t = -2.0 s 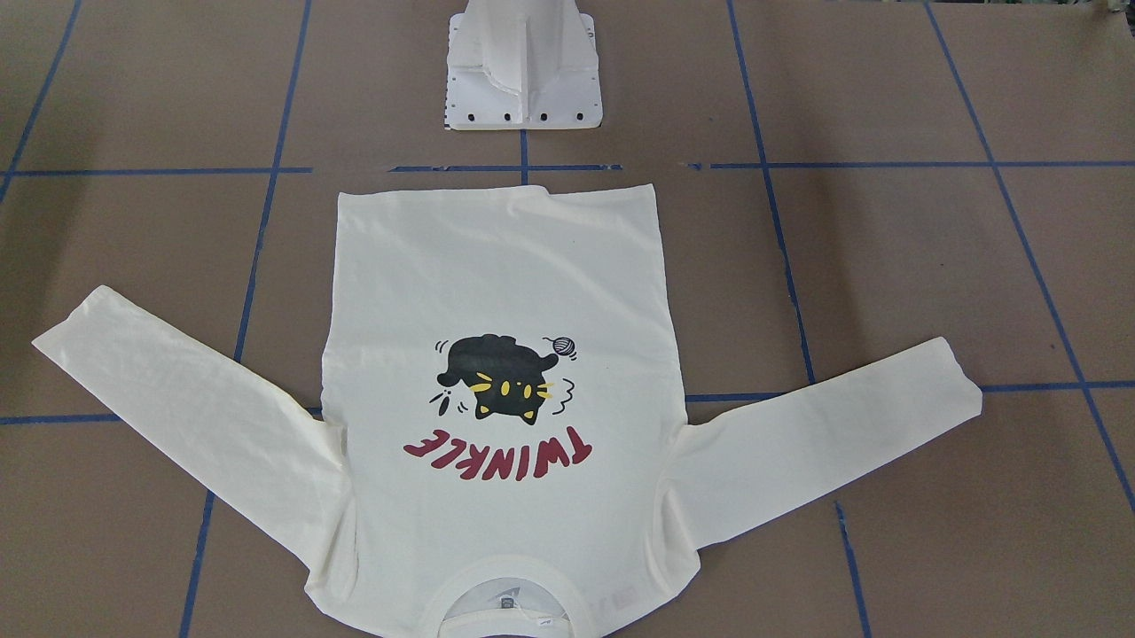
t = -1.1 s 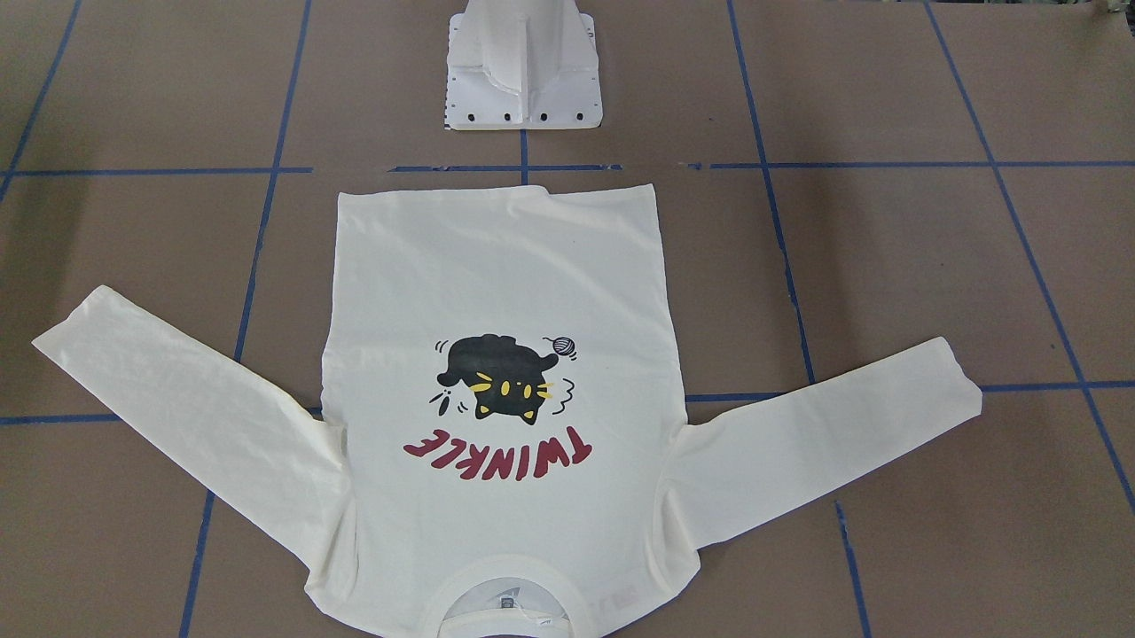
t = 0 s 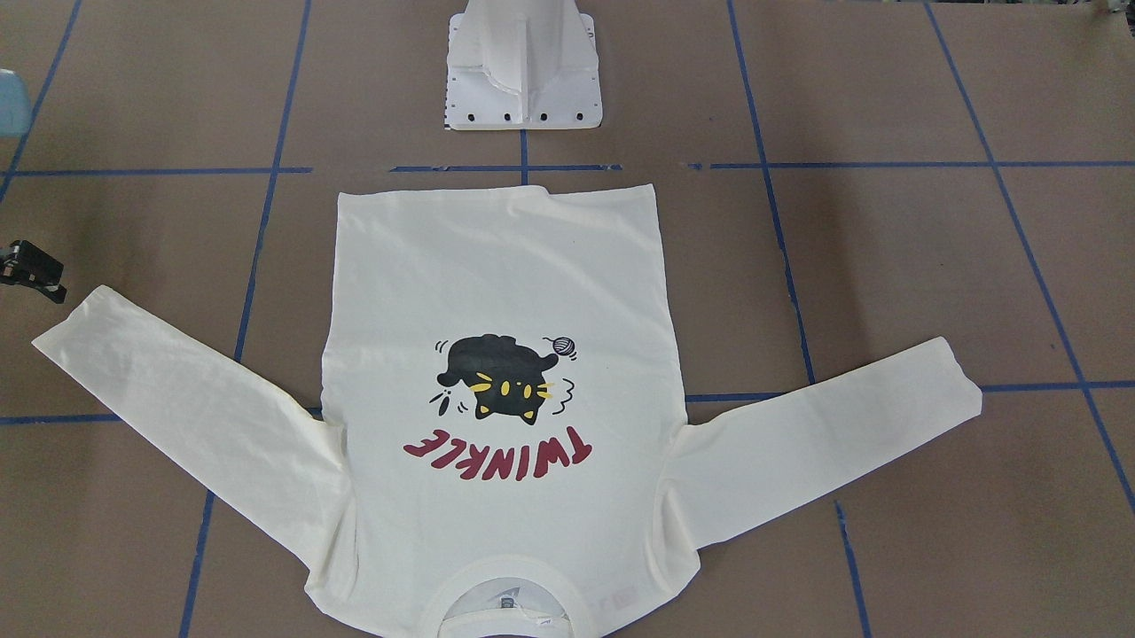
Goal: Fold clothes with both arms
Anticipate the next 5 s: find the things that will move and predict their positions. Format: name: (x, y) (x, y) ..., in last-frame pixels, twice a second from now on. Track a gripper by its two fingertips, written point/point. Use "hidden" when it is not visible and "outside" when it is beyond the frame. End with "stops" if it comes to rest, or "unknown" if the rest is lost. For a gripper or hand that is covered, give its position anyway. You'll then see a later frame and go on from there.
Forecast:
white long-sleeved shirt: (509, 422) (509, 422) (509, 422) (509, 422) (509, 422) (508, 421) (508, 420) (510, 421) (521, 422) (538, 423) (546, 422)
robot's right gripper: (63, 298)/outside (102, 297)/(35, 301) (109, 307)/(43, 311) (107, 308)/(41, 312) (105, 310)/(44, 313) (94, 314)/(64, 316) (83, 317)/(81, 318) (105, 335)/(103, 336) (195, 385)/(193, 385) (351, 443)/(349, 444) (578, 382)/(575, 383)

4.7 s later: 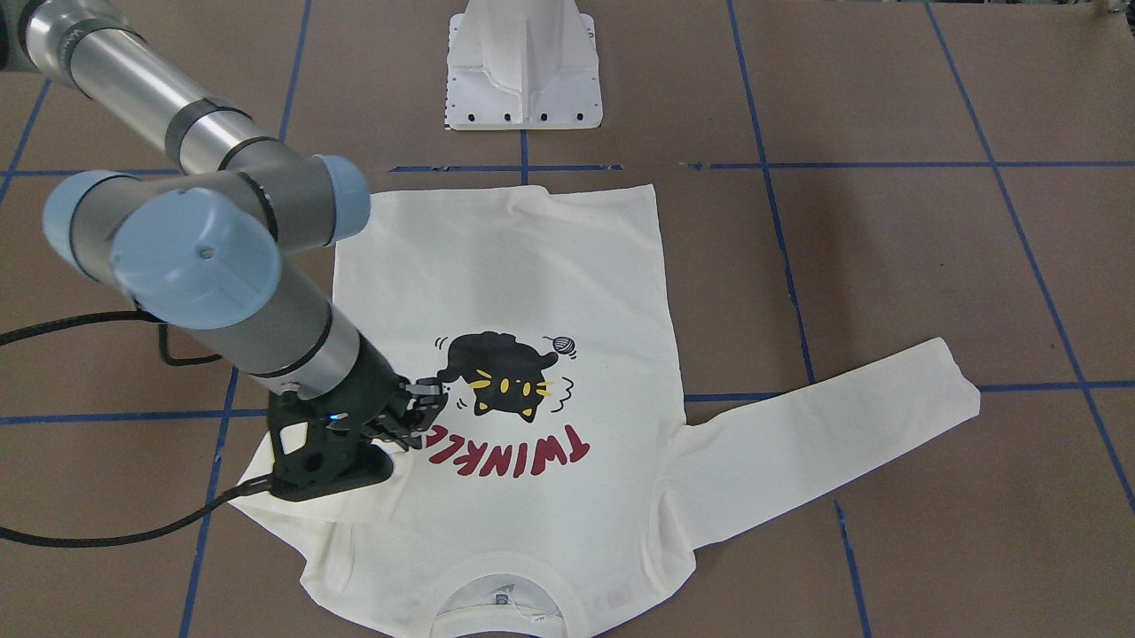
robot's left gripper: outside outside outside outside outside outside (1085, 329)/(1029, 333) (1001, 337)/(951, 347) (990, 358)/(939, 370) (984, 363)/(934, 376) (973, 361)/(925, 373)
robot's right gripper: (421, 439)/(419, 439) (613, 365)/(611, 366) (627, 359)/(625, 360) (640, 337)/(636, 339) (678, 322)/(633, 345) (660, 326)/(593, 348) (483, 376)/(408, 385) (273, 393)/(192, 407) (168, 395)/(85, 410) (157, 392)/(74, 407) (155, 392)/(72, 406)

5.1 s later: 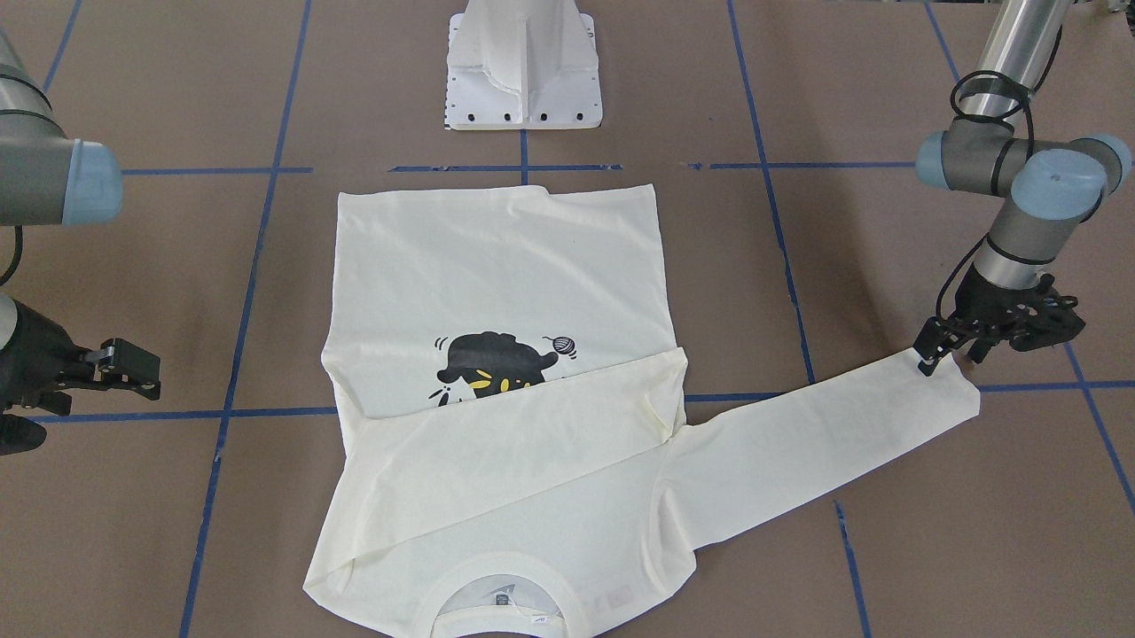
white long-sleeved shirt: (557, 418) (557, 418) (556, 418) (555, 418) (535, 418) (519, 417) (503, 415) stops
robot's left gripper: (972, 362)/(924, 373) (962, 366)/(927, 374) (945, 374)/(931, 378) (921, 378)/(920, 379) (832, 400)/(830, 400) (627, 359)/(625, 359) (449, 333)/(447, 333) (329, 357)/(327, 357) (335, 331)/(279, 324) (424, 333)/(352, 321) (558, 302)/(487, 287)
robot's right gripper: (155, 392)/(72, 406) (155, 392)/(72, 406) (154, 392)/(71, 406) (138, 390)/(55, 403) (74, 360)/outside (41, 338)/outside (40, 339)/outside (42, 341)/outside (52, 336)/outside (98, 319)/(23, 329) (234, 276)/(166, 277)

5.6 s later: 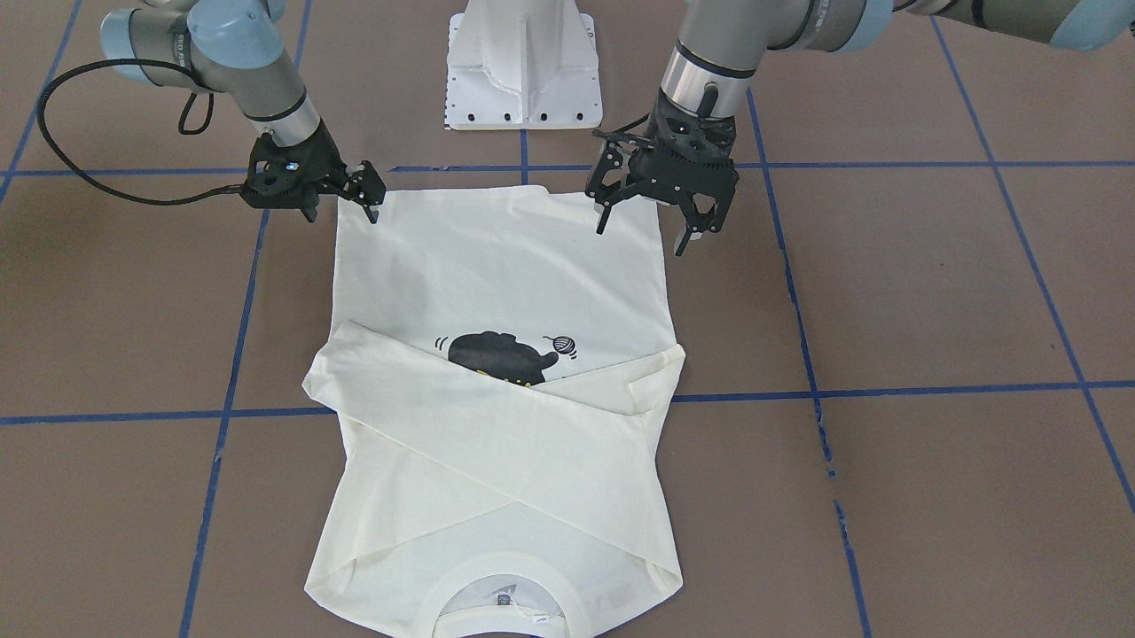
robot's left gripper: (673, 253)/(602, 233) (674, 250)/(603, 229) (674, 250)/(603, 229) (675, 251)/(604, 230) (677, 250)/(608, 232) (683, 214)/(626, 215) (664, 204)/(621, 212) (663, 201)/(623, 209) (662, 198)/(625, 206) (657, 197)/(629, 204) (649, 200)/(636, 203)
robot's right gripper: (372, 220)/(315, 220) (372, 212)/(317, 210) (367, 208)/(322, 206) (357, 207)/(346, 207) (356, 206)/(354, 206) (365, 196)/(364, 196) stops

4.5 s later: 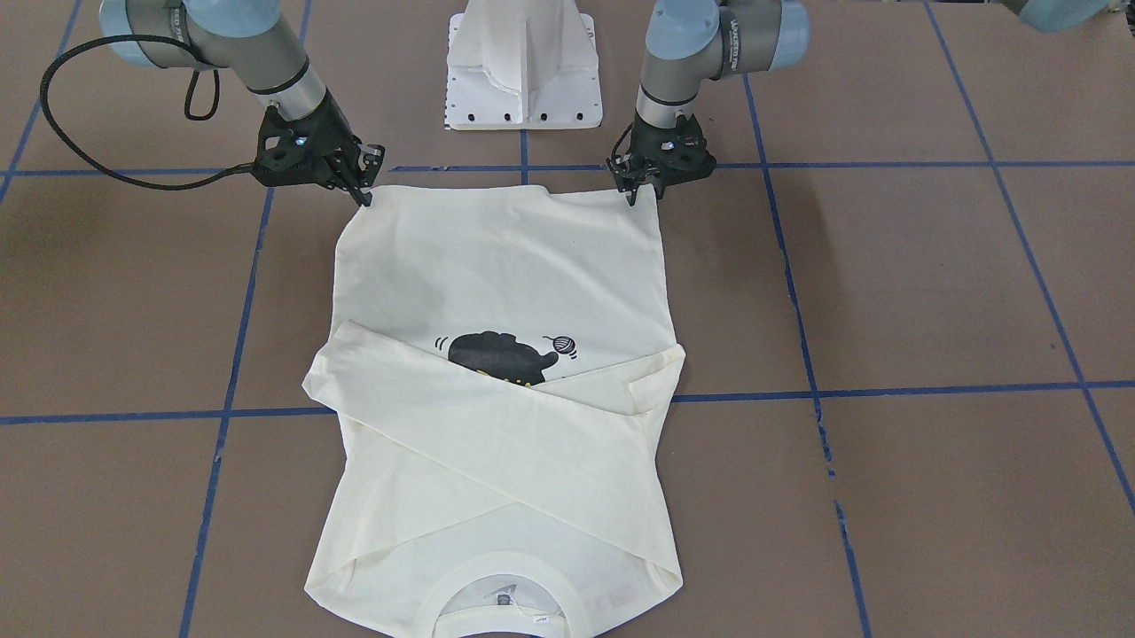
white long-sleeved shirt: (498, 415) (500, 402) (501, 390) (502, 377) (507, 294) (510, 279) (512, 296) (514, 332) (516, 356) stops
robot's left gripper: (657, 198)/(629, 204) (649, 200)/(636, 203) (637, 193)/(636, 193) (626, 142)/(624, 142) (622, 51)/(620, 51) (624, 47)/(622, 47) (664, 123)/(662, 123) (683, 214)/(681, 214) (706, 318)/(704, 318) (719, 389)/(717, 390) (713, 403)/(712, 403)
robot's right gripper: (367, 203)/(366, 203) (367, 204)/(365, 204) (367, 198)/(366, 198) (366, 150)/(365, 150) (347, 75)/(346, 76) (351, 92)/(350, 93) (338, 197)/(336, 198) (309, 295)/(307, 296) (312, 367)/(311, 367) (320, 418)/(318, 418) (325, 429)/(323, 429)

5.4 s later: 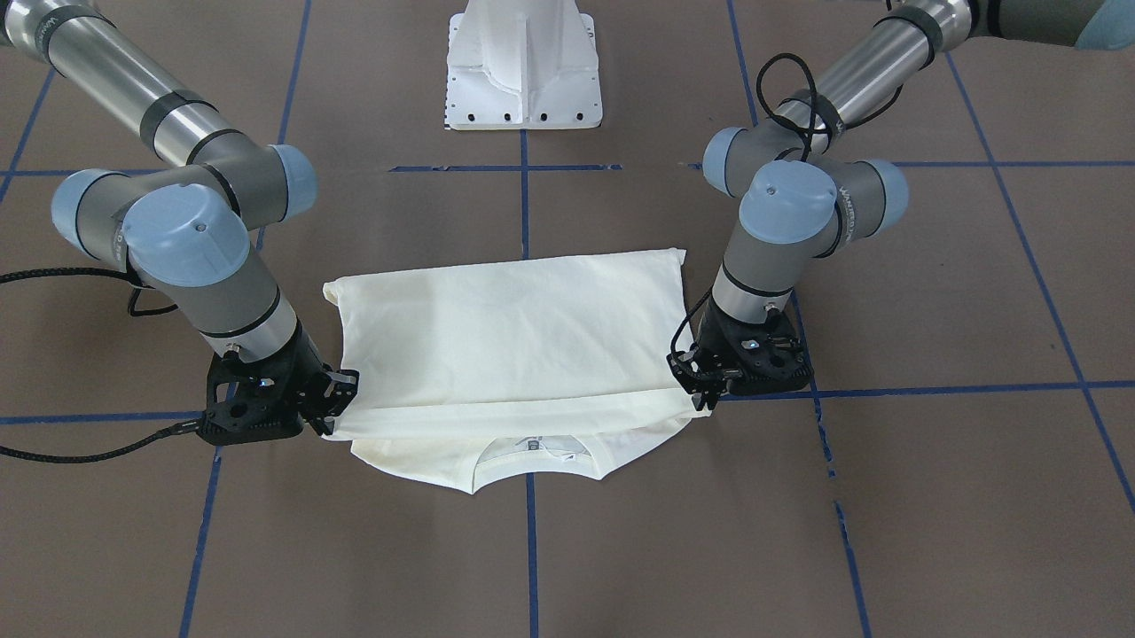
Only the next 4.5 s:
white long-sleeved shirt: (516, 367) (516, 367) (516, 367) (516, 367) (516, 367) (500, 347) (479, 321) (459, 296) (444, 270) (430, 244)
robot's left gripper: (704, 406)/(699, 407) (721, 401)/(679, 405) (731, 383)/(667, 387) (734, 360)/(669, 362) (741, 356)/(677, 360) (745, 356)/(681, 359) (745, 356)/(681, 359) (742, 354)/(678, 356) (735, 348)/(669, 349) (710, 333)/(646, 331)
robot's right gripper: (328, 429)/(326, 429) (334, 425)/(316, 427) (332, 360)/(266, 366) (363, 301)/(302, 302) (359, 283)/(301, 283) (352, 282)/(334, 282) (348, 266)/(347, 267) (330, 162)/(329, 162) (361, 90)/(360, 90) (366, 93)/(362, 94)

